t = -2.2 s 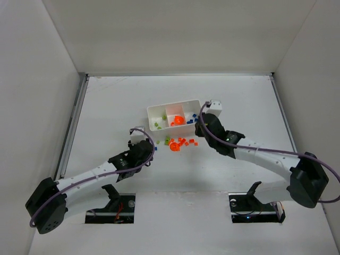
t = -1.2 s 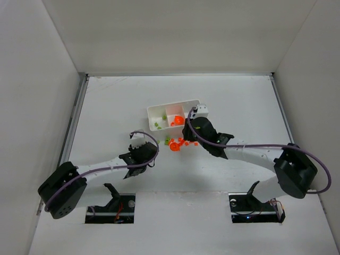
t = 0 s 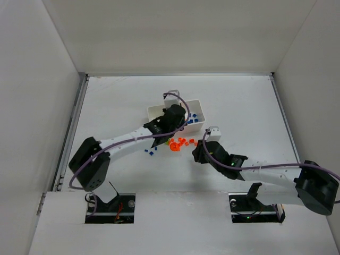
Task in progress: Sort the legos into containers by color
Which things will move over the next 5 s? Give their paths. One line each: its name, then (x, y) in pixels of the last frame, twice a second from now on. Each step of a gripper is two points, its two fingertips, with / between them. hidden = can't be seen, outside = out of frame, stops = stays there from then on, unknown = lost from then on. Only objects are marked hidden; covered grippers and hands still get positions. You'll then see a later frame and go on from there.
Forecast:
round orange lego piece: (174, 147) (174, 147) (174, 147) hidden hidden hidden hidden (175, 142) (176, 126) hidden (179, 120)
robot's left gripper: (181, 116)/(184, 116) (190, 112)/(196, 111) (164, 124)/(169, 123) (144, 144)/(149, 142) (143, 151)/(148, 150) (144, 154)/(150, 153) (144, 155)/(150, 155) (144, 155)/(150, 154) (145, 153)/(151, 152) (147, 151)/(153, 151) (151, 150)/(156, 149)
robot's right gripper: (193, 152)/(198, 151) (193, 153)/(198, 153) (180, 156)/(188, 154) (172, 151)/(180, 149) (175, 148)/(180, 147) (173, 147)/(177, 146) (173, 146)/(175, 146) (174, 145)/(176, 145) (177, 123)/(179, 123) (175, 118)/(180, 117) (179, 126)/(184, 125)

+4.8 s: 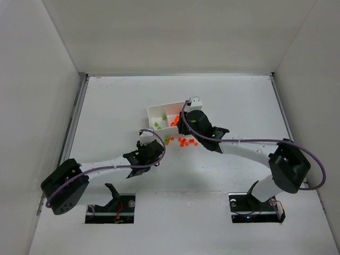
robot's left gripper: (149, 151)/(155, 151) (149, 154)/(155, 154) (151, 151)/(155, 151) (172, 128)/(175, 127) (194, 114)/(198, 114) (174, 126)/(178, 126) (155, 141)/(159, 141) (155, 141)/(159, 141) (159, 138)/(161, 138) (159, 121)/(161, 121) (155, 120)/(160, 119)
robot's right gripper: (178, 123)/(183, 122) (181, 126)/(186, 125) (187, 131)/(193, 130) (198, 140)/(201, 140) (201, 148)/(204, 148) (199, 151)/(202, 151) (191, 150)/(194, 149) (188, 151)/(192, 151) (184, 152)/(190, 151) (178, 148)/(184, 147) (179, 145)/(185, 145)

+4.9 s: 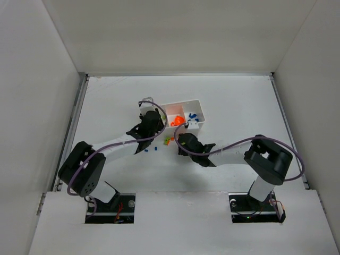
white three-compartment tray: (176, 116) (176, 118) (174, 120) (172, 122) (172, 122) (173, 119) (173, 117) stops
robot's left gripper: (156, 120)/(161, 119) (155, 131)/(160, 130) (156, 135)/(160, 135) (149, 130)/(154, 130) (153, 146)/(156, 146) (151, 139)/(155, 138) (158, 134)/(162, 133) (161, 147)/(165, 147) (165, 143)/(170, 143) (166, 141)/(168, 141) (159, 127)/(161, 127)
robot's right gripper: (179, 146)/(185, 145) (181, 144)/(183, 144) (178, 128)/(180, 128) (173, 119)/(179, 118) (191, 127)/(191, 127) (184, 136)/(185, 136) (181, 126)/(183, 126) (182, 135)/(185, 135) (181, 139)/(185, 139) (183, 141)/(188, 141) (180, 147)/(183, 146)

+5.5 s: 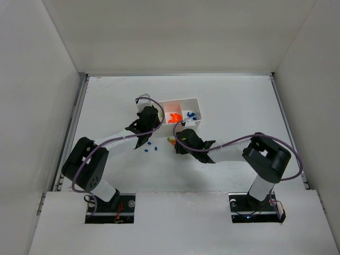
robot's left gripper: (154, 117)/(157, 117) (153, 117)/(158, 116) (153, 132)/(159, 131) (161, 139)/(166, 139) (164, 141)/(169, 141) (167, 141)/(172, 140) (168, 138)/(171, 138) (167, 130)/(169, 130) (155, 114)/(157, 113) (154, 115)/(159, 114) (157, 130)/(162, 129)
robot's right gripper: (175, 146)/(180, 145) (171, 144)/(175, 143) (172, 145)/(173, 145) (177, 136)/(178, 136) (172, 116)/(176, 115) (178, 120)/(184, 119) (183, 128)/(189, 128) (188, 137)/(192, 136) (189, 144)/(195, 143) (189, 144)/(195, 144) (190, 141)/(195, 140)

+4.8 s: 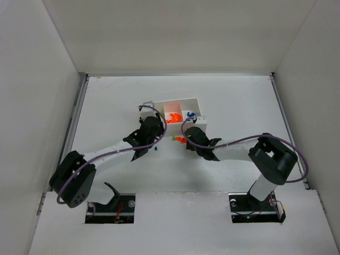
robot's left gripper: (156, 124)/(161, 123) (163, 138)/(169, 138) (167, 142)/(173, 141) (170, 141)/(175, 140) (171, 138)/(176, 137) (172, 136)/(174, 136) (170, 134)/(173, 134) (155, 116)/(157, 115) (155, 114)/(157, 113) (155, 114)/(158, 113) (160, 128)/(165, 128)
robot's right gripper: (189, 142)/(195, 141) (192, 139)/(196, 139) (179, 116)/(183, 116) (187, 119)/(191, 119) (195, 144)/(200, 144) (193, 146)/(198, 146) (194, 147)/(201, 147) (195, 143)/(201, 144) (195, 142)/(200, 142) (195, 141)/(199, 141) (196, 141)/(197, 141)

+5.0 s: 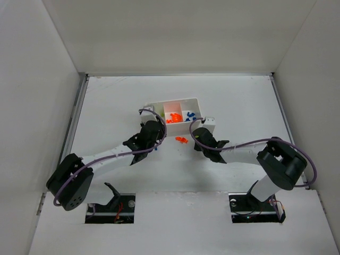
robot's left gripper: (159, 126)/(164, 126) (163, 133)/(168, 132) (163, 137)/(167, 137) (162, 139)/(167, 139) (162, 141)/(167, 140) (162, 141)/(167, 140) (160, 141)/(166, 140) (160, 142)/(165, 141) (165, 146)/(170, 146) (177, 141)/(183, 141) (182, 142)/(185, 143)
robot's right gripper: (197, 142)/(198, 142) (195, 142)/(200, 142) (195, 140)/(197, 140) (197, 139)/(198, 139) (191, 133)/(194, 132) (194, 141)/(198, 141) (195, 140)/(197, 140) (195, 134)/(196, 134) (172, 118)/(175, 118) (182, 118)/(184, 118) (198, 130)/(202, 131)

